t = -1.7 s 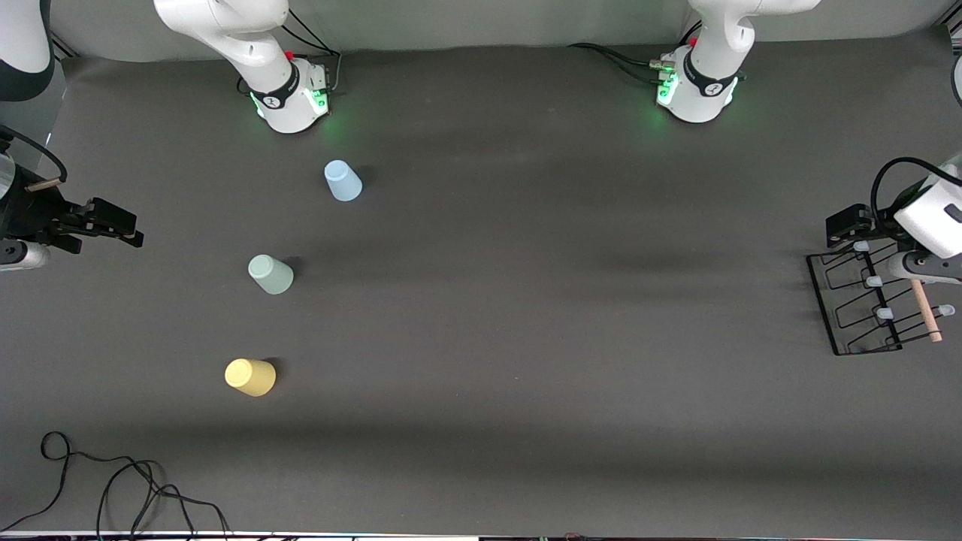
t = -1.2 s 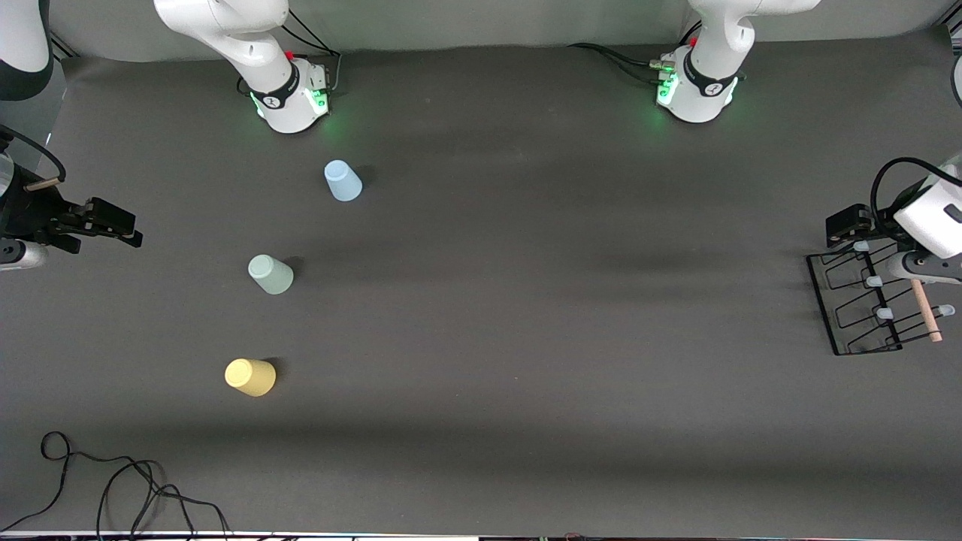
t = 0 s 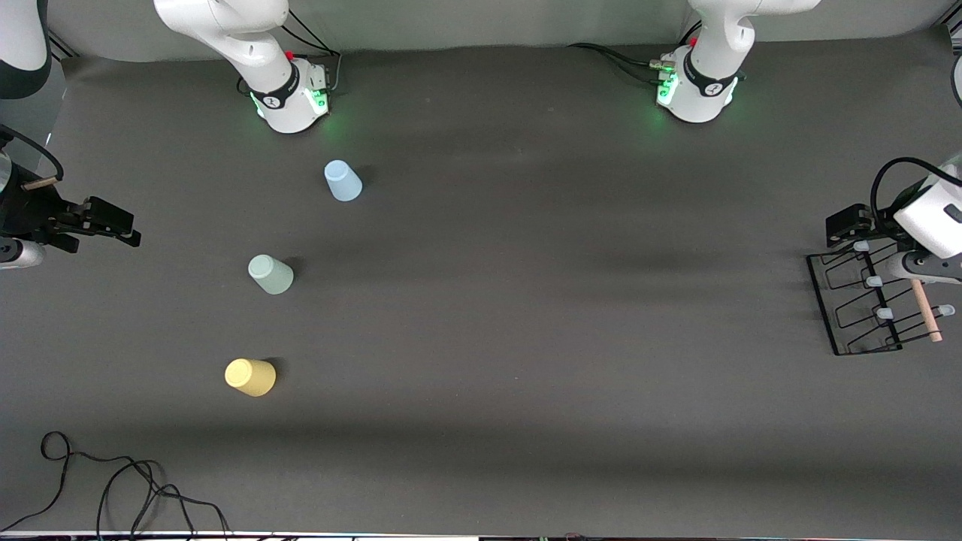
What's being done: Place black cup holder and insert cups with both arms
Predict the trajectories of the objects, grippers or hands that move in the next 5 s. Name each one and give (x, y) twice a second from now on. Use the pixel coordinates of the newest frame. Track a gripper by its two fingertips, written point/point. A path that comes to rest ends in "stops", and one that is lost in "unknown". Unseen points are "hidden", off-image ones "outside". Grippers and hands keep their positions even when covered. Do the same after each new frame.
black wire cup holder with wooden handle: (879, 290) (879, 290) (879, 290) (879, 290) (879, 290) (879, 290) (879, 290) (879, 290) (879, 290) (874, 289) (811, 295)
robot's left gripper: (831, 242)/(897, 248) (832, 242)/(897, 248) (832, 242)/(897, 248) (832, 242)/(897, 248) (832, 242)/(897, 248) (860, 241)/(927, 245) (940, 238)/outside (899, 262)/(948, 268) (900, 264)/(925, 266) (900, 268)/(908, 269) (844, 272)/(853, 272)

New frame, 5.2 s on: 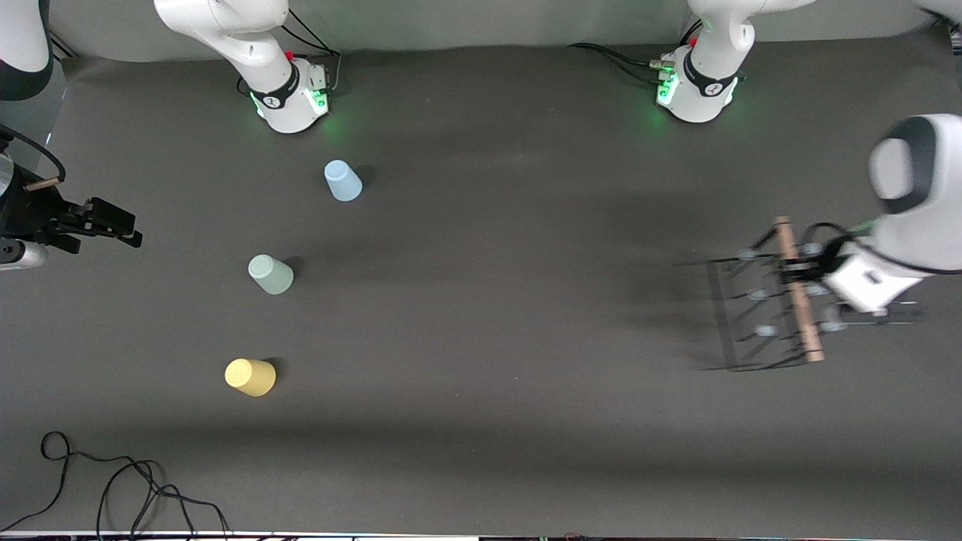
black wire cup holder with wooden handle: (771, 298) (597, 283) (484, 269) (461, 266) stops
pale green cup: (271, 274) (271, 274) (271, 274) (271, 274) (271, 274) (271, 274) (271, 274) (252, 265) (235, 245) (289, 209) (392, 198)
robot's left gripper: (782, 279)/(791, 279) (590, 268)/(598, 267) (465, 242)/(472, 242) (456, 252)/(485, 251) (667, 255)/(725, 249) (858, 248)/(920, 248) (813, 249)/(872, 252) (808, 233)/(870, 237) stops
robot's right gripper: (81, 247)/(138, 242) (81, 248)/(138, 242) (86, 243)/(142, 238) (102, 203)/(154, 197) (163, 219)/(209, 213) (228, 250)/(267, 247) (246, 267)/(283, 265) (250, 269)/(276, 268) (208, 234)/(239, 233) (273, 191)/(305, 202) (398, 175)/(420, 197)

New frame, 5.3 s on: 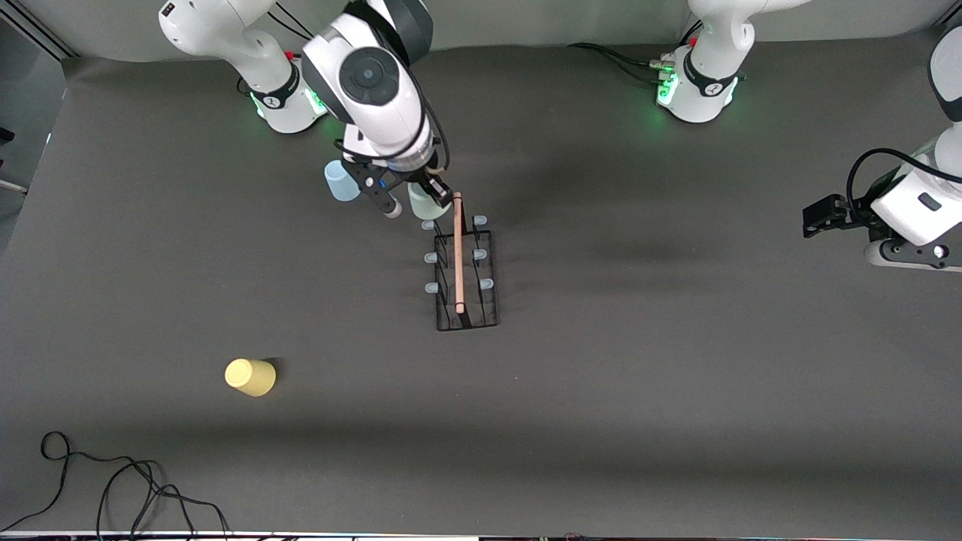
pale green cup: (428, 198) (430, 218) (430, 233) stops
yellow cup: (251, 377) (251, 377) (251, 377) (251, 377) (251, 377) (251, 377) (251, 377) (251, 377) (246, 376) (233, 346) (283, 275)
robot's right gripper: (419, 179)/(440, 201) (418, 199)/(437, 220) (420, 212)/(439, 234) (397, 195)/(424, 230) (276, 240)/(319, 264) (139, 319)/(190, 322) (194, 373)/(239, 373) (221, 377)/(261, 377) (231, 375)/(261, 375) (195, 348)/(228, 348) (258, 263)/(291, 277)

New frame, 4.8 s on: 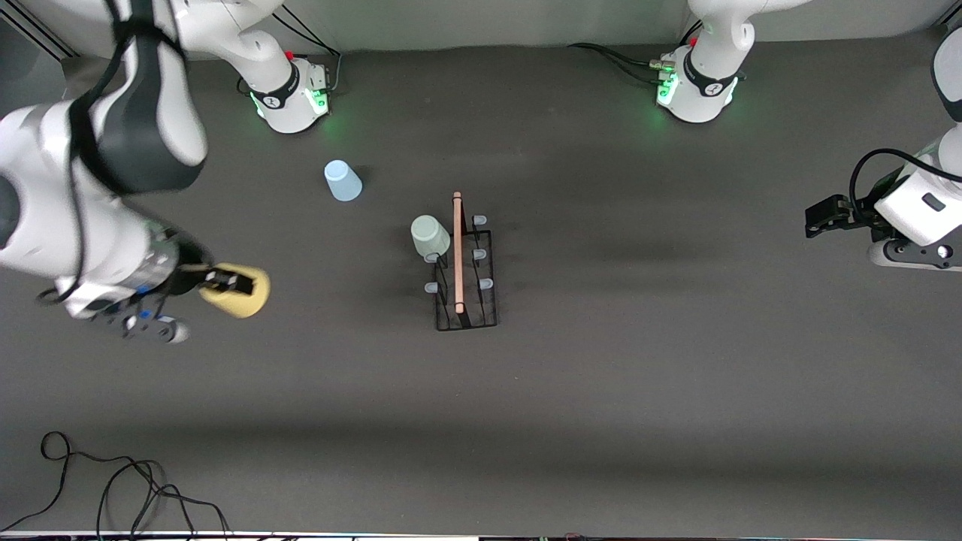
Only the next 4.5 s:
yellow cup: (234, 290) (378, 247) (424, 265) (430, 276) (435, 288) stops
robot's right gripper: (214, 283)/(249, 290) (365, 229)/(391, 252) (411, 248)/(433, 271) (413, 272)/(434, 294) (426, 279)/(446, 303) (410, 257)/(438, 292) (340, 215)/(383, 246) (226, 214)/(281, 227) (146, 213)/(204, 214) (85, 223)/(143, 221)

